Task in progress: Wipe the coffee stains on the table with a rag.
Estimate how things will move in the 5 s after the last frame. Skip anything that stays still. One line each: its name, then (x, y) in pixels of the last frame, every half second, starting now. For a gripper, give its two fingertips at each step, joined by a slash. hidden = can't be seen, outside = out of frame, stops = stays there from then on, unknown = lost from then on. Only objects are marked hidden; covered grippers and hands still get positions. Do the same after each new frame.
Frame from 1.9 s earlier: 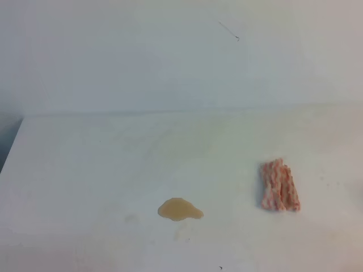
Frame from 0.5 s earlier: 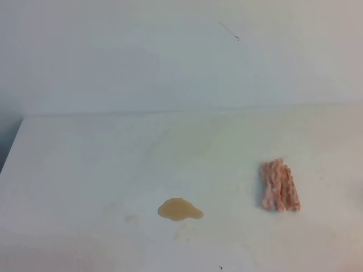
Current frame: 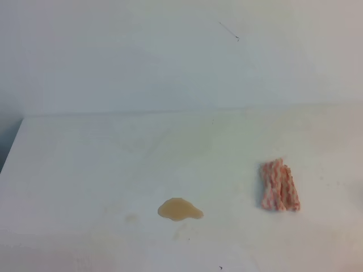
robot's right gripper: outside outside outside outside outside outside outside outside outside outside (327, 158)/(336, 158)

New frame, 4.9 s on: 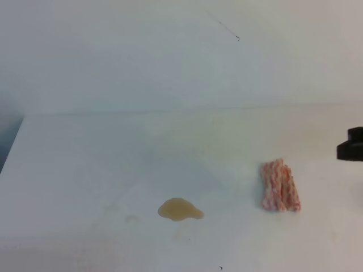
pink and white rag: (280, 186) (280, 186) (280, 188) (268, 186) (207, 176) (162, 202) (192, 203) (188, 183) (185, 199) (209, 197) (234, 189)
robot's right gripper: (350, 148)/(354, 149) (277, 175)/(305, 167) (274, 188)/(296, 181) (277, 184)/(277, 184) (204, 170)/(204, 170) (165, 203)/(165, 203) (192, 202)/(192, 202) (192, 182)/(192, 182) (186, 197)/(186, 197) (214, 195)/(214, 195) (237, 185)/(237, 185)

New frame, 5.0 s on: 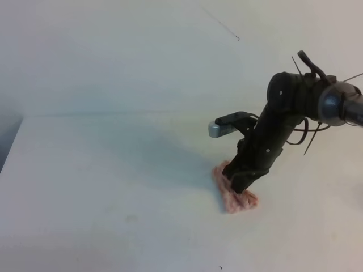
robot's right gripper: (237, 185)/(237, 185) (234, 159)/(241, 155) (239, 118)/(254, 105) (310, 40)/(310, 40) outside outside outside outside outside outside outside

